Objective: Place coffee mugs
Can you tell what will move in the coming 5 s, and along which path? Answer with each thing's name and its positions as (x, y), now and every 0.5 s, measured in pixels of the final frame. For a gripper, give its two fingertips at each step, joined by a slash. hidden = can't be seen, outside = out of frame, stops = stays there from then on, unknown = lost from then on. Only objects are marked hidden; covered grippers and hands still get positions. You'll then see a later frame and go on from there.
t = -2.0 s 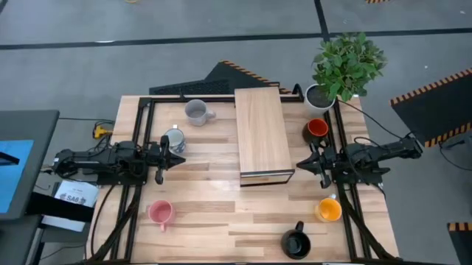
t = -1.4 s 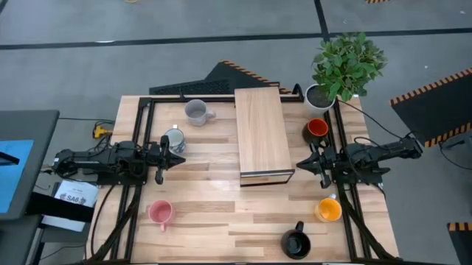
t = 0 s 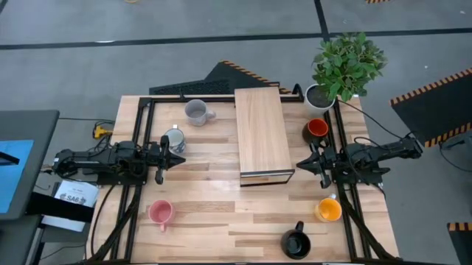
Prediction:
robot's right gripper: (297, 166)/(296, 165) (297, 166)/(296, 165) (297, 166)/(296, 165) (297, 166)/(296, 165) (297, 166)/(296, 165) (297, 166)/(296, 165) (297, 166)/(296, 165) (297, 166)/(296, 165) (297, 166)/(296, 165) (297, 166)/(296, 165) (308, 141)/(308, 140)

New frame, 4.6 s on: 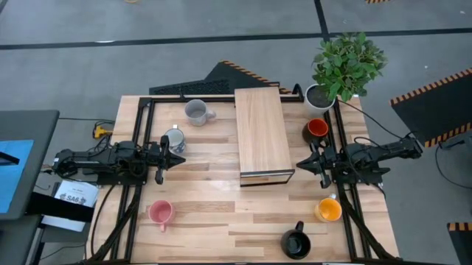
black mug with red interior: (315, 132) (315, 132) (315, 132) (315, 132) (315, 132) (314, 132) (313, 132) (305, 123) (280, 111) (269, 94) (267, 90)
robot's right gripper: (297, 166)/(296, 165) (313, 135)/(312, 134) (299, 126)/(300, 124) (321, 130)/(331, 129) (322, 129)/(332, 130) (322, 130)/(331, 132) (324, 128)/(326, 128) (320, 121)/(321, 121) (290, 100)/(291, 99) (274, 81)/(275, 81) (274, 81)/(275, 81)

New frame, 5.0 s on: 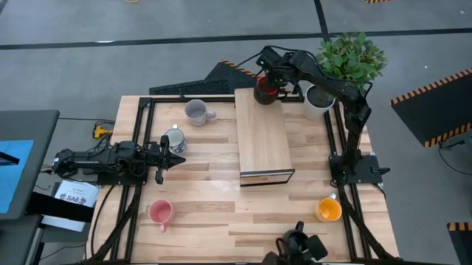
robot's left gripper: (186, 160)/(186, 160) (186, 160)/(186, 160) (186, 160)/(186, 160) (186, 160)/(186, 160) (186, 160)/(186, 160) (186, 160)/(186, 160) (186, 160)/(186, 160) (186, 157)/(186, 157) (166, 123)/(166, 123) (186, 115)/(191, 118) (198, 114)/(204, 118)
robot's right gripper: (274, 81)/(275, 81) (276, 82)/(278, 81) (275, 82)/(279, 80) (273, 75)/(282, 70) (266, 105)/(271, 97) (286, 151)/(290, 143) (292, 154)/(293, 146) (283, 146)/(284, 138) (282, 136)/(283, 130) stops

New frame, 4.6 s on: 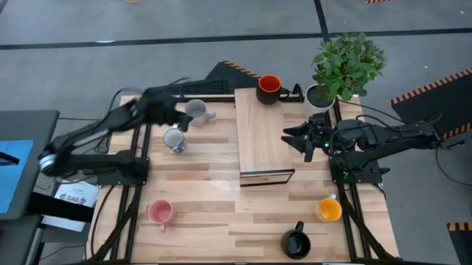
light grey mug: (197, 113) (196, 110) (195, 107) (200, 103) (227, 96) (243, 93) stops
robot's left gripper: (189, 114)/(195, 117) (200, 115)/(206, 119) (199, 118)/(203, 122) (202, 102)/(202, 102) (231, 102)/(231, 102) (242, 104)/(242, 104) (243, 105)/(243, 105) (244, 103)/(243, 104) (245, 97)/(244, 105) (239, 84)/(240, 93) (234, 108)/(234, 108)

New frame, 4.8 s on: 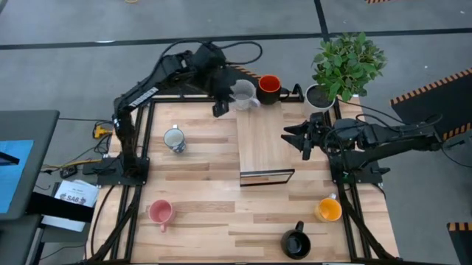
yellow mug: (328, 210) (328, 210) (328, 210) (328, 210) (328, 210) (328, 210) (328, 211) (324, 210) (314, 197) (296, 156) (276, 109)
robot's left gripper: (234, 96)/(235, 101) (227, 123)/(227, 123) (199, 122)/(199, 122) stops
robot's right gripper: (281, 135)/(284, 129) (281, 133)/(284, 126) (281, 132)/(284, 125) (298, 168)/(300, 162) (327, 203)/(332, 195) (332, 204)/(336, 195) (330, 201)/(331, 199) (326, 202)/(326, 201) (329, 195)/(329, 194) (285, 130)/(286, 129) (283, 105)/(284, 104)

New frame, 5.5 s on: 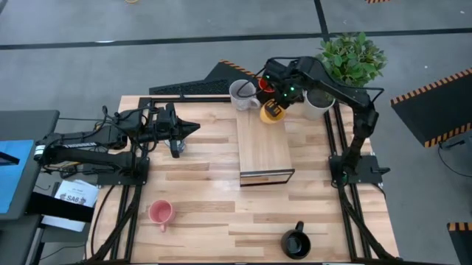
robot's left gripper: (200, 125)/(200, 125) (200, 125)/(200, 125) (200, 125)/(200, 125) (200, 125)/(200, 125) (200, 125)/(200, 125) (200, 125)/(200, 125) (200, 125)/(200, 125) (200, 125)/(200, 125) (195, 114)/(196, 117) (177, 136)/(185, 142) (178, 142)/(187, 149)
robot's right gripper: (280, 106)/(281, 106) (280, 106)/(282, 104) (281, 105)/(283, 103) (278, 106)/(285, 100) (269, 107)/(274, 99) (279, 135)/(283, 126) (270, 132)/(272, 123) stops

